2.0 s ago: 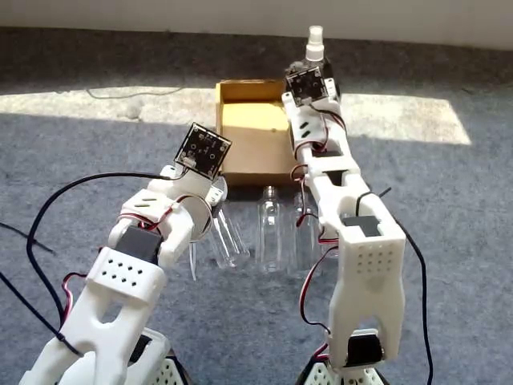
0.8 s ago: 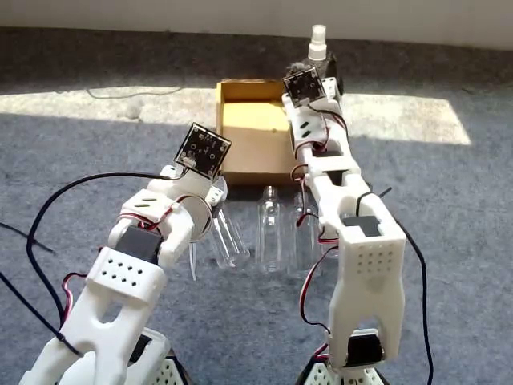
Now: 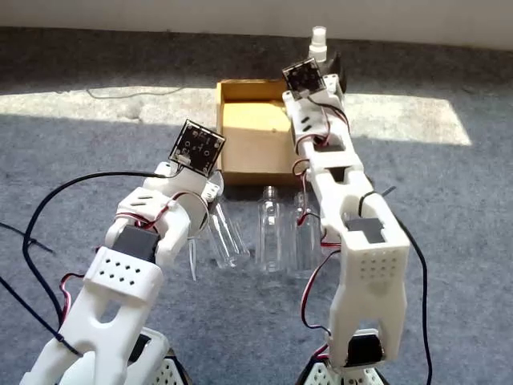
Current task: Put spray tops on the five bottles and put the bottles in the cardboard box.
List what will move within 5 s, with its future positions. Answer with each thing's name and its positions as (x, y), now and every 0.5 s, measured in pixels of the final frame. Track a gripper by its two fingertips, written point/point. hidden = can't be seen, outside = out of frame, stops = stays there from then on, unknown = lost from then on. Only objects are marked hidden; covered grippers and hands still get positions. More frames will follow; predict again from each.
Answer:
clear bottle with white spray top: (313, 83) (305, 87) (303, 88) hidden (303, 88) stops
clear plastic bottle: (334, 220) (334, 220) (334, 220) (334, 220) (334, 220) (334, 220) (334, 220) (348, 217) (366, 213) (383, 209) (361, 220)
left gripper: (195, 165)/(218, 172) (195, 165)/(218, 172) (194, 165)/(217, 172) (181, 162)/(205, 168) (155, 163)/(180, 167) (148, 181)/(172, 184) (147, 184)/(171, 188) (145, 185)/(169, 188) (142, 185)/(166, 188) (139, 185)/(163, 188) (130, 173)/(156, 175)
right gripper: (294, 64)/(339, 53) (291, 59)/(341, 40) (293, 48)/(345, 25) (281, 50)/(335, 24) (296, 204)/(340, 195) (318, 200)/(357, 196) (322, 208)/(354, 206) (335, 207)/(366, 206) (350, 202)/(382, 203) (366, 198)/(398, 200) (340, 206)/(377, 204)

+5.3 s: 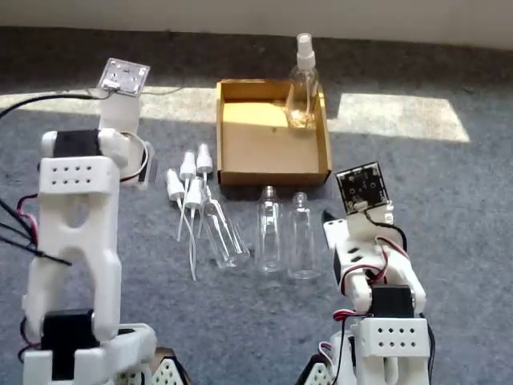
clear plastic bottle: (348, 226) (336, 226) (333, 226) (320, 224) (287, 222) (266, 228) (273, 225) (277, 222) stops
white spray top with tube: (181, 205) (180, 207) (172, 208) (155, 183) (167, 130) (239, 110) (257, 129) (259, 134) (257, 122) (267, 129) (272, 152)
left gripper: (124, 165)/(151, 167) (149, 175)/(172, 176) (156, 176)/(172, 176) (141, 139)/(155, 139) (142, 74)/(169, 74) (213, 63)/(251, 66) (239, 85)/(273, 90) (244, 90)/(277, 96) (238, 75)/(273, 81) (251, 84)/(284, 90) (259, 111)/(289, 118)
right gripper: (325, 211)/(365, 207) (311, 222)/(351, 211) (309, 225)/(349, 212) (295, 222)/(335, 207) (259, 218)/(298, 196) (237, 222)/(272, 195) (245, 218)/(280, 194) (251, 214)/(286, 192) stops

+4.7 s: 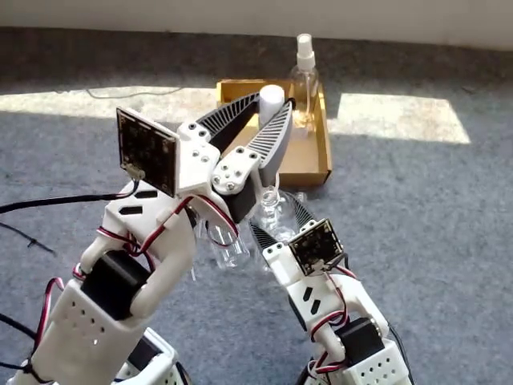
clear plastic bottle: (277, 222) (277, 222) (277, 222) (277, 222) (277, 222) (277, 222) (277, 222) (313, 205) (313, 159) (287, 176) (308, 167)
white spray top with tube: (273, 137) (271, 163) (269, 184) (267, 197) (267, 197) (268, 199) (268, 199) (309, 180) (315, 122) (288, 140) (310, 132)
left gripper: (260, 93)/(292, 99) (259, 123)/(286, 130) (257, 143)/(284, 155) (257, 155)/(290, 175) (229, 136)/(261, 150) (252, 154)/(280, 169) (252, 140)/(280, 156) (192, 135)/(222, 144) (219, 195)/(249, 204) (252, 209)/(281, 227) (256, 204)/(291, 229)
right gripper: (251, 214)/(286, 192) (251, 214)/(286, 192) (251, 214)/(286, 192) (251, 214)/(286, 192) (251, 214)/(286, 192) (251, 214)/(286, 192) (251, 214)/(286, 192) (285, 187)/(329, 172) (285, 136)/(334, 131) (260, 159)/(309, 152) (281, 142)/(330, 132)

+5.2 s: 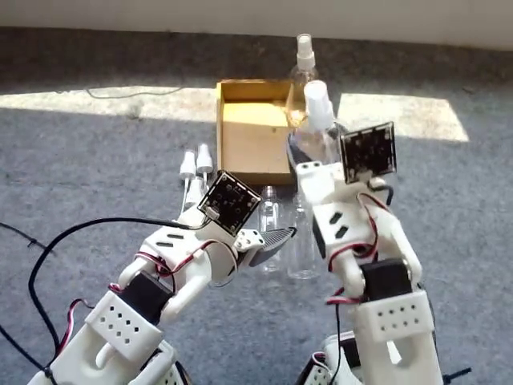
clear plastic bottle: (316, 163) (309, 146) (302, 130) (303, 127) (303, 128) (303, 128) (307, 120) (307, 121) (308, 117) stops
white spray top with tube: (318, 128) (309, 116) (301, 103) (301, 101) (302, 102) (302, 102) (307, 94) (306, 96) (309, 91) stops
right gripper: (289, 135)/(338, 124) (285, 124)/(329, 116) (281, 113)/(321, 108) (282, 110)/(321, 105) (284, 111)/(322, 107) (284, 111)/(322, 107) (289, 102)/(326, 99) (288, 105)/(325, 100) (290, 99)/(327, 96) stops

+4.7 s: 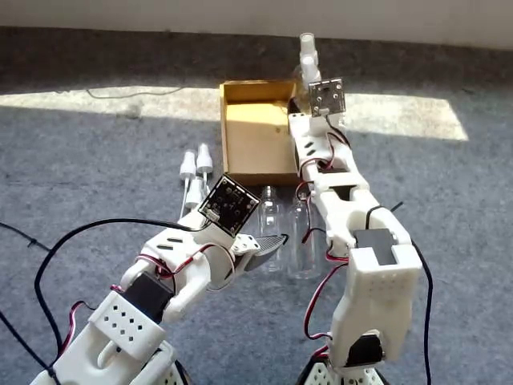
clear plastic bottle: (310, 116) (310, 116) (312, 116) (313, 115) (313, 120) (316, 120) (319, 119) (320, 119) (321, 119) (317, 121) (316, 122)
white spray top with tube: (310, 91) (309, 91) (312, 90) (313, 90) (313, 94) (317, 95) (322, 94) (324, 94) (325, 95) (321, 99) hidden
right gripper: (292, 99)/(328, 94) (292, 99)/(328, 94) (294, 98)/(330, 94) (294, 98)/(330, 94) (295, 103)/(331, 98) (297, 104)/(335, 99) (300, 104)/(340, 98) (301, 103)/(343, 96) (302, 101)/(347, 91) (304, 82)/(355, 73) (311, 46)/(365, 39)

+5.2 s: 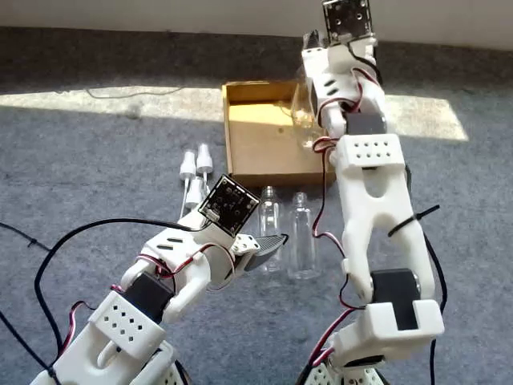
clear plastic bottle: (303, 237) (303, 237) (303, 237) (304, 239) (308, 248) (306, 251) (324, 244) (326, 246) (324, 252) stops
clear plastic bottle: (270, 231) (270, 231) (270, 231) (270, 231) (267, 232) (264, 233) (283, 230) stops
white spray top with tube: (185, 184) (185, 184) (185, 184) (185, 184) (185, 184) (185, 184) (185, 184) (185, 187) (184, 190) (167, 195) (147, 171)
left gripper: (253, 209)/(288, 237) (197, 211)/(237, 227) (140, 213)/(186, 218) (95, 215)/(145, 210) (95, 215)/(145, 209) (95, 216)/(146, 211) (103, 194)/(157, 193) (131, 177)/(173, 178) (165, 163)/(191, 165) (168, 167)/(183, 170) (150, 147)/(163, 150)
right gripper: (314, 31)/(369, 26) (305, 98)/(353, 92) (296, 165)/(337, 157) (289, 221)/(324, 213) (289, 233)/(323, 225) (288, 239)/(321, 231) (305, 230)/(339, 223) (306, 236)/(341, 227) (302, 245)/(339, 234) stops

